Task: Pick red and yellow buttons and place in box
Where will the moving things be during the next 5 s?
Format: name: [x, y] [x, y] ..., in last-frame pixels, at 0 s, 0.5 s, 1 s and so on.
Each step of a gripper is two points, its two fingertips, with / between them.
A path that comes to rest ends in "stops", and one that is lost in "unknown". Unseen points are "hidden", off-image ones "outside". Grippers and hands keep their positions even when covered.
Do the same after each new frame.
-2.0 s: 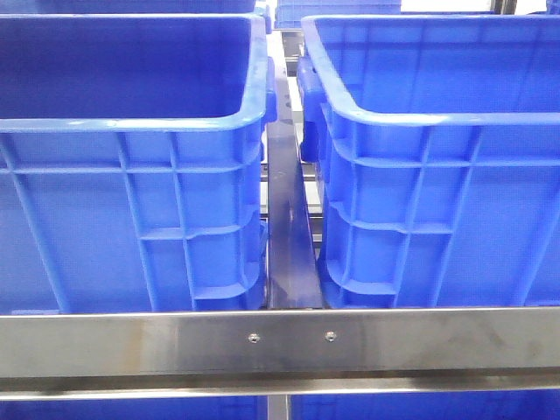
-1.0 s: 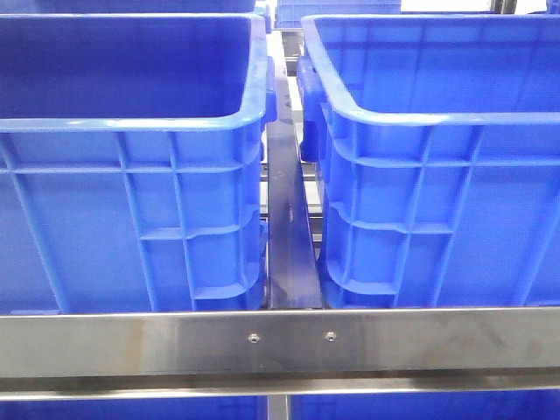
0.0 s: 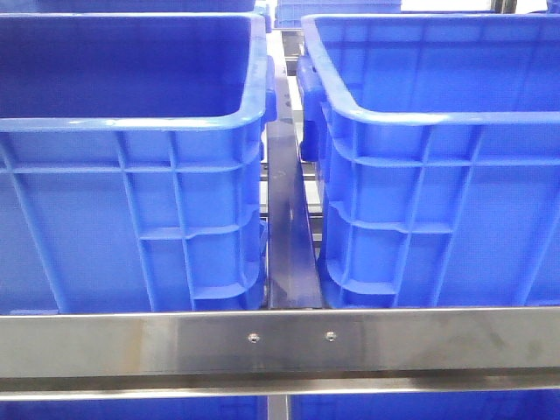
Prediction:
yellow push button: hidden hidden hidden [33, 107] [83, 21] [173, 11] [245, 3] stops
left gripper: outside [0, 166]/[37, 163] [0, 161]/[22, 158] [6, 116]/[30, 109] [50, 38]/[83, 22] [144, 20]/[173, 10] [219, 5]/[245, 0] stops

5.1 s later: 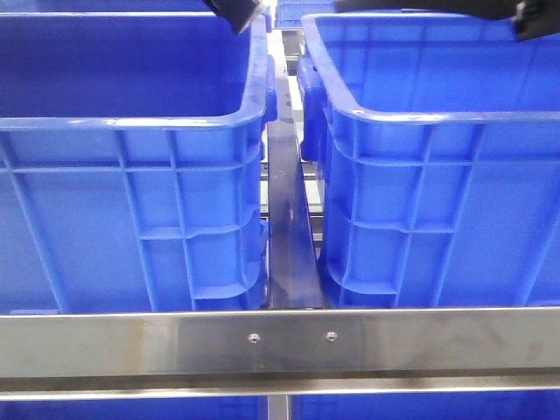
yellow push button: [245, 3] [245, 3] [258, 2] [373, 1] [452, 29] [461, 77] [444, 115] stops
right gripper: [341, 0]/[335, 6] outside outside outside outside [440, 56]/[472, 66] [421, 93]/[453, 101] [422, 94]/[454, 101] [415, 92]/[457, 103] [408, 91]/[460, 105] [433, 65]/[479, 76]

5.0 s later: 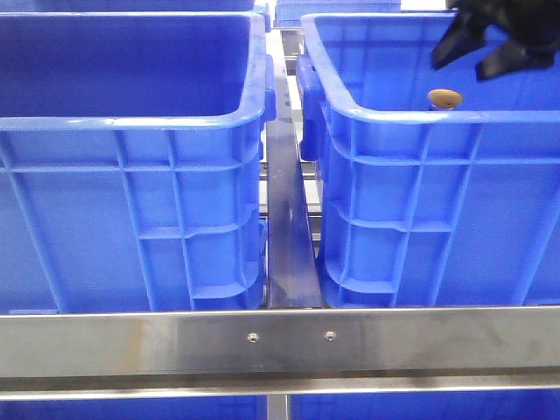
red push button: hidden hidden hidden hidden hidden hidden hidden [147, 64] [248, 16] [296, 3] [303, 4]
left gripper: outside outside [0, 10]/[37, 17] [25, 84]/[100, 80] [58, 141]/[143, 133] [85, 156]/[145, 150] [113, 136]/[145, 129] [132, 77]/[160, 66] [230, 26]/[258, 15] [276, 10]/[303, 0] [281, 10]/[309, 0]
right gripper: [433, 65]/[479, 76] outside outside outside outside outside outside outside outside outside [394, 2]/[394, 16]

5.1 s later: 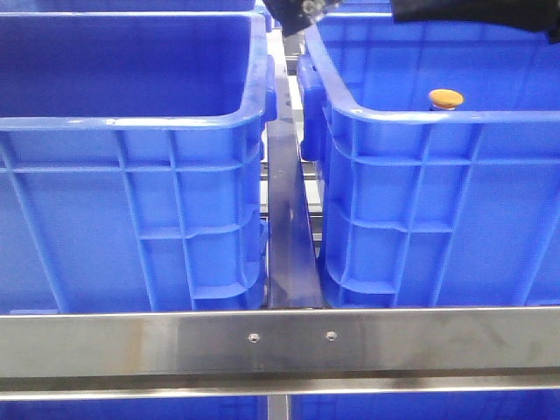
red push button: [304, 4] [304, 4] hidden [539, 47] [540, 102] [534, 122] stops
right gripper: [394, 2]/[394, 16] outside outside [542, 21]/[558, 33] [528, 78]/[556, 91] [514, 104]/[554, 115] [507, 103]/[558, 117] outside outside outside outside

